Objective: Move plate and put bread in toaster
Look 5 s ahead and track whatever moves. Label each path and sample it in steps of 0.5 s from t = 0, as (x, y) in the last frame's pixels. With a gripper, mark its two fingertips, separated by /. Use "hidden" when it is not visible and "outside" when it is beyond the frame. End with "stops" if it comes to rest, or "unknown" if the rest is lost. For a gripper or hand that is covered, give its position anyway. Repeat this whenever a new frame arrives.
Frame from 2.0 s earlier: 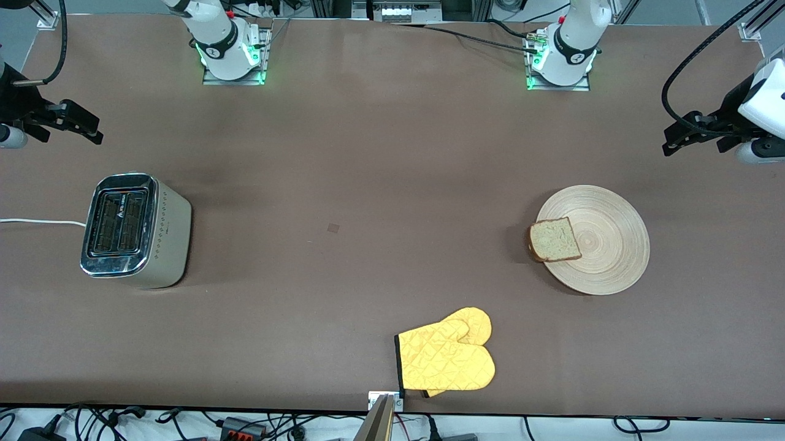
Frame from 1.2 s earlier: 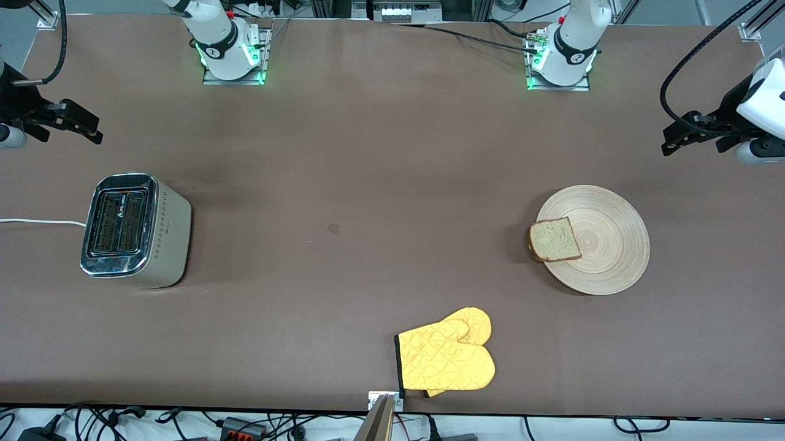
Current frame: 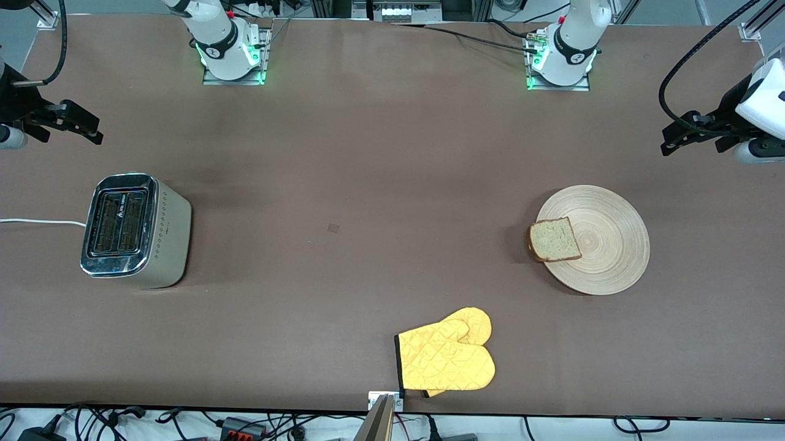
robot's left gripper: (665, 151)/(716, 148) (665, 151)/(715, 149) (663, 152)/(712, 150) (658, 169)/(703, 165) (685, 184)/(717, 184) (698, 197)/(708, 204) (682, 203)/(681, 213) (662, 215)/(659, 223) (641, 227)/(639, 233) (626, 230)/(624, 234) (623, 233)/(623, 233)
robot's right gripper: (50, 138)/(99, 141) (52, 140)/(100, 142) (52, 140)/(101, 142) (55, 141)/(103, 143) (68, 146)/(115, 147) (69, 147)/(117, 147) (115, 163)/(160, 163) (182, 185)/(224, 181) (191, 194)/(234, 188) (201, 197)/(243, 191) (200, 197)/(242, 191)

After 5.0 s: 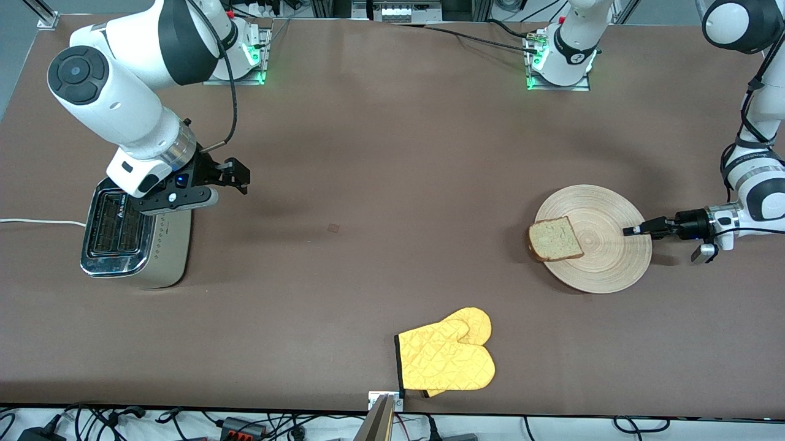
round wooden plate: (594, 239) (576, 233) (525, 226) (459, 230) (418, 231) (414, 230) (410, 229) stops
slice of bread: (554, 239) (537, 229) (485, 217) (419, 222) (379, 224) (376, 223) stops
robot's left gripper: (623, 233)/(623, 233) (613, 231)/(613, 231) (547, 234)/(547, 236) (472, 232)/(473, 233) (450, 232)/(451, 233) (442, 229)/(443, 230) (439, 225)/(445, 232) (497, 227)/(507, 246) (555, 225)/(575, 248) (607, 229)/(641, 251) (638, 228)/(686, 237)
robot's right gripper: (200, 197)/(242, 191) (198, 200)/(240, 193) (192, 201)/(234, 196) (193, 202)/(235, 196) (202, 203)/(244, 198) (248, 198)/(286, 198) (284, 194)/(316, 200) (309, 200)/(336, 211) (325, 208)/(350, 220) (332, 211)/(355, 223) (345, 217)/(352, 220)

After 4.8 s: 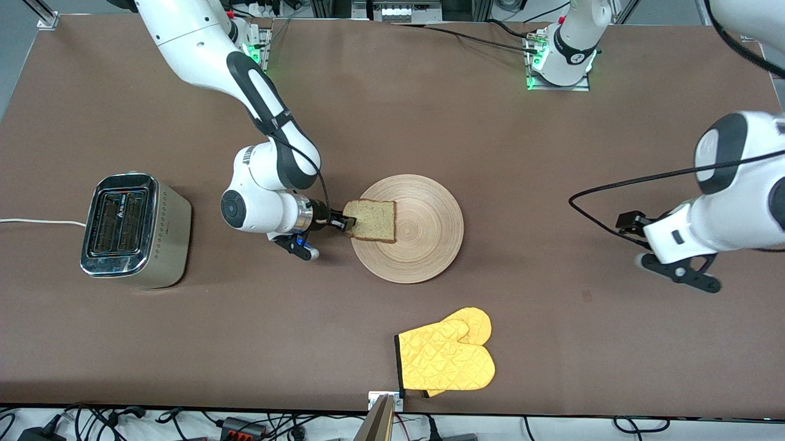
slice of bread: (370, 221) (374, 221) (297, 214) (214, 208) (121, 207) (106, 213) (104, 214) (102, 208) (106, 214) (110, 218) (121, 220)
robot's left gripper: (623, 229)/(665, 246) (671, 205)/(726, 210) (670, 166)/(722, 171) (667, 164)/(719, 169) (669, 155)/(723, 159) (656, 144)/(709, 150) stops
robot's right gripper: (341, 215)/(353, 221) (354, 216)/(357, 217) (302, 210)/(305, 211) (180, 199)/(184, 200) (92, 199)/(97, 200) (79, 208)/(83, 209) (76, 208)/(81, 209) (76, 202)/(80, 202) (81, 211)/(85, 211) (85, 214)/(89, 214) (89, 216)/(111, 218)

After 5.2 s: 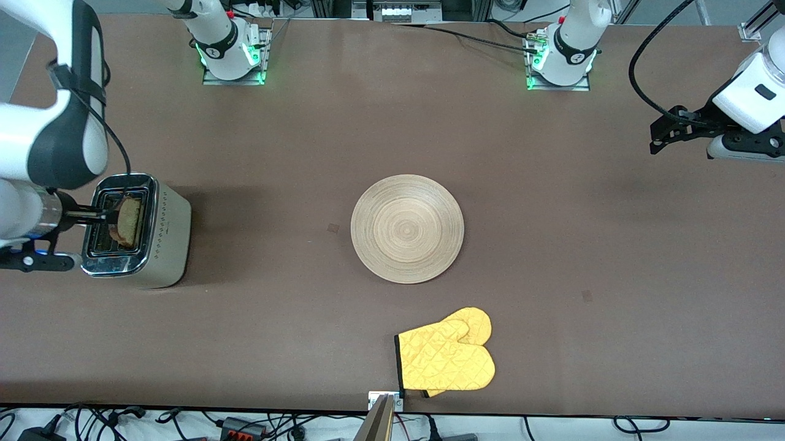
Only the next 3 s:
robot's right gripper: (74, 213)/(110, 216) (56, 204)/(107, 207) (69, 209)/(116, 211) (36, 210)/(84, 213) (37, 192)/(86, 194) (51, 165)/(99, 167) (52, 147)/(100, 148)

